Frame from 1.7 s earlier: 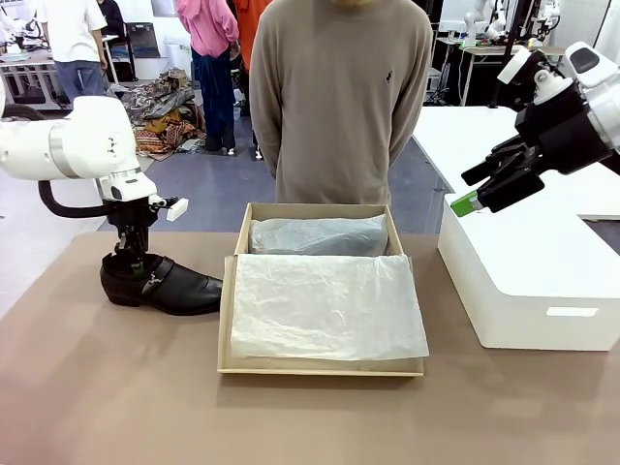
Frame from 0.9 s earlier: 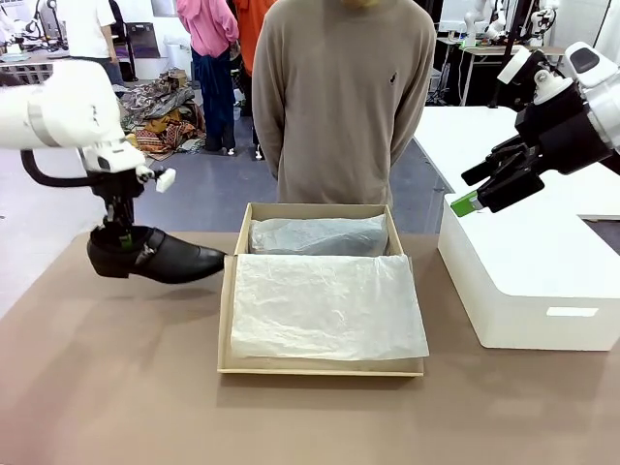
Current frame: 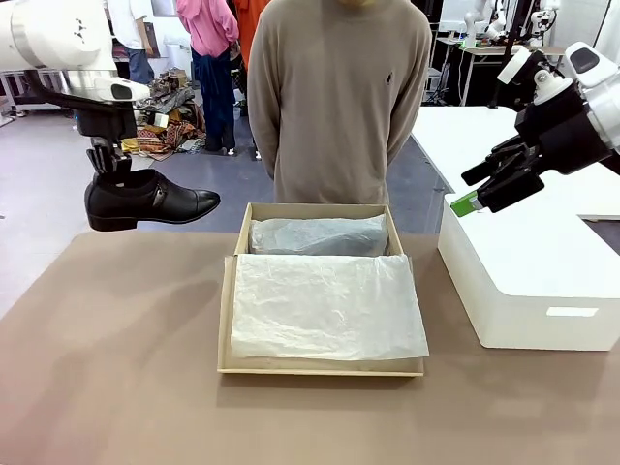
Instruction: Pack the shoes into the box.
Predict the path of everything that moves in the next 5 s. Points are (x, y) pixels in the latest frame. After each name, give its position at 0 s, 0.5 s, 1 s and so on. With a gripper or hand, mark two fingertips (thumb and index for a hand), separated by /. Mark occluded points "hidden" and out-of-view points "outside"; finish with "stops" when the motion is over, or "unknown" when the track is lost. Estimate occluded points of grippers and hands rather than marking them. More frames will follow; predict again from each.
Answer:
black leather shoe: (148, 201) (152, 199) (155, 198) (187, 192) (207, 190) (213, 189) (221, 187) (249, 183) (277, 189) stops
robot's left gripper: (118, 200)/(117, 200) (119, 203)/(118, 202) (129, 197)/(127, 197) (168, 195)/(166, 195) (195, 191)/(193, 192) (194, 194)/(193, 194) (208, 189)/(206, 189) (247, 187)/(245, 188) (277, 195)/(276, 196) (275, 196)/(274, 197) (293, 197)/(292, 198)

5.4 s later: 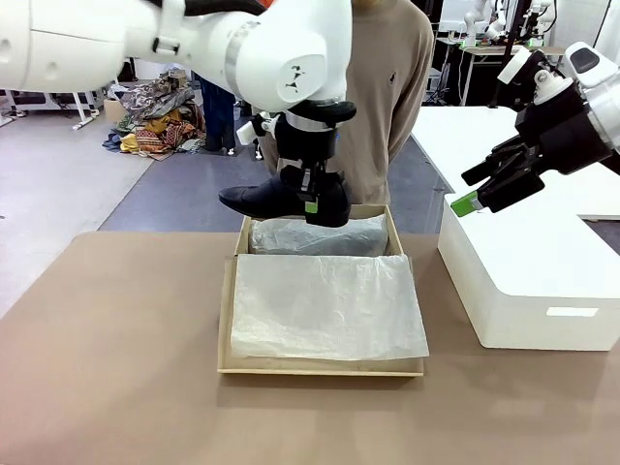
black leather shoe: (289, 201) (313, 208) (312, 210) (319, 219) (323, 229) (321, 237) (321, 241) (320, 249) (319, 257) stops
robot's left gripper: (315, 207)/(314, 208) (339, 217)/(339, 218) (338, 218)/(338, 219) (348, 225)/(348, 226) (354, 233)/(354, 234) (352, 243)/(352, 244) (351, 249)/(351, 250) (354, 245)/(354, 254) (354, 212)/(356, 234) (343, 197)/(345, 223) (352, 199)/(354, 225)

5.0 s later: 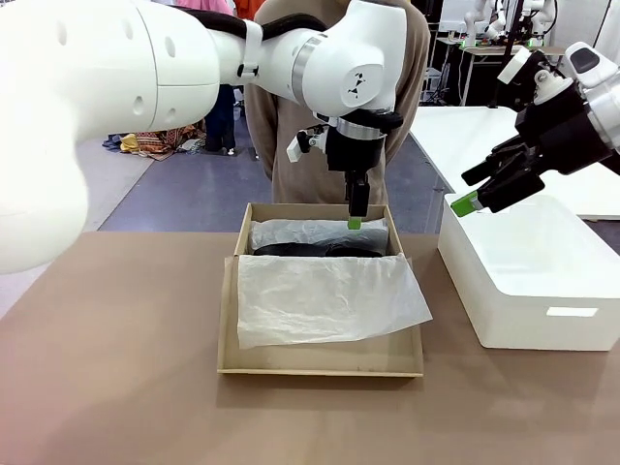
white tissue paper sheet: (326, 298) (326, 298) (326, 298) (326, 298) (326, 298) (325, 297) (324, 296) (324, 294) (324, 285) (319, 243) (318, 236)
hand on the left: outside outside outside outside outside outside outside outside outside (274, 191)/(267, 199) (288, 211)/(278, 219)
hand on the right: outside outside outside (382, 228)/(387, 239) (349, 229)/(356, 250) (336, 245)/(344, 259) (335, 249)/(345, 263) (340, 267)/(350, 283) (324, 285)/(339, 315) (322, 222)/(322, 235) (322, 198)/(326, 217)
robot's left gripper: (352, 199)/(354, 225) (351, 198)/(353, 224) (329, 168)/(309, 189) (285, 161)/(239, 170) (225, 158)/(171, 161) (230, 159)/(175, 163) (230, 159)/(176, 163) (203, 151)/(150, 146) (150, 149)/(121, 139) (107, 173)/(119, 155) (96, 178)/(120, 159)

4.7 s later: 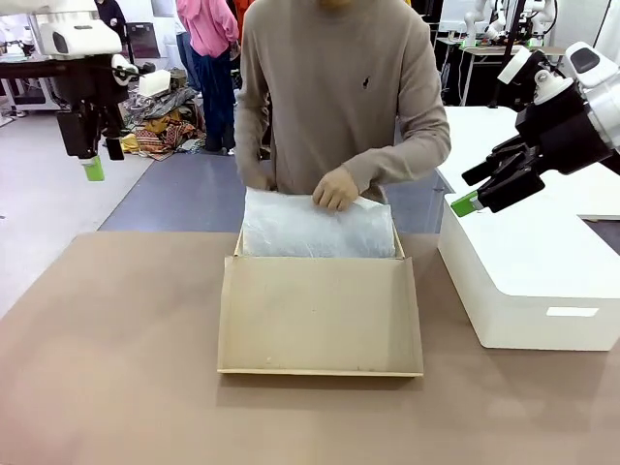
white tissue paper sheet: (318, 227) (319, 239) stops
hand on the left: (274, 191)/(267, 199) (293, 217)/(282, 226) (297, 208)/(286, 220) (312, 180)/(302, 187) (308, 191)/(299, 198) (304, 201)/(295, 209) (289, 208)/(280, 218) outside outside outside outside
hand on the right: (321, 197)/(315, 203) (324, 197)/(332, 222) (333, 197)/(345, 225) (358, 221)/(362, 228) (376, 225)/(380, 232) (393, 229)/(399, 237) (396, 230)/(402, 238) outside outside outside outside
robot's left gripper: (96, 178)/(119, 159) (96, 179)/(119, 160) (100, 180)/(123, 162) (119, 172)/(130, 163) (126, 169)/(126, 169) (126, 167)/(126, 167) (135, 176)/(135, 176) (156, 201)/(156, 201) (165, 234)/(165, 234) (170, 241)/(170, 241) (172, 242)/(172, 242)

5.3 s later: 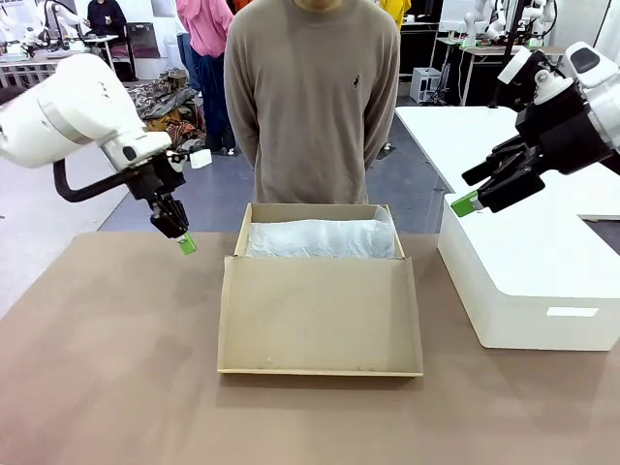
cardboard shoebox with hinged lid: (321, 290) (321, 290) (321, 290) (321, 290) (321, 289) (321, 289) (322, 288) (323, 282) (324, 270) (325, 257) (326, 249)
robot's left gripper: (190, 249)/(190, 249) (204, 269)/(204, 269) (214, 283)/(214, 283) (224, 292)/(224, 292) (231, 303)/(231, 303) (236, 307)/(236, 307) (235, 312)/(235, 312) (232, 310)/(232, 310) (233, 300)/(233, 300) (233, 286)/(233, 286) (236, 264)/(236, 264)

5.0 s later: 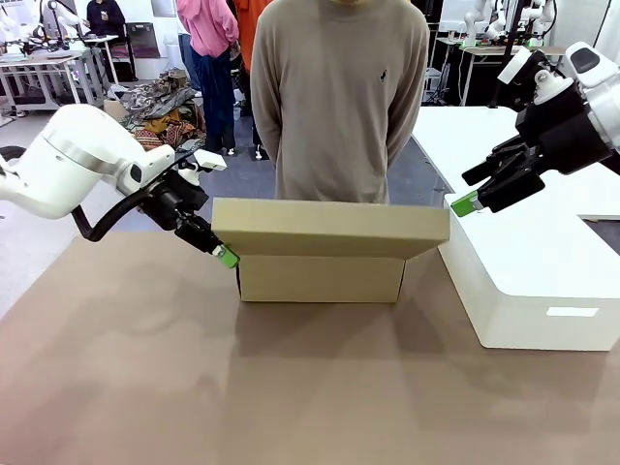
cardboard shoebox with hinged lid: (326, 249) (325, 222) (320, 248) stops
robot's left gripper: (236, 264)/(236, 264) (244, 237)/(244, 237) (242, 214)/(242, 214) (234, 214)/(234, 214) (235, 214)/(235, 214) (235, 214)/(235, 214) (233, 199)/(232, 197) (221, 185)/(215, 177) (207, 185)/(196, 170) (211, 191)/(197, 173) (214, 191)/(198, 169)
robot's right gripper: (465, 182)/(456, 209) (465, 182)/(456, 209) (465, 182)/(456, 209) (465, 182)/(456, 209) (465, 182)/(456, 209) (465, 182)/(456, 209) (447, 169)/(435, 194) (401, 163)/(391, 175) (369, 177)/(368, 178) (353, 194)/(353, 194) (352, 199)/(352, 199)

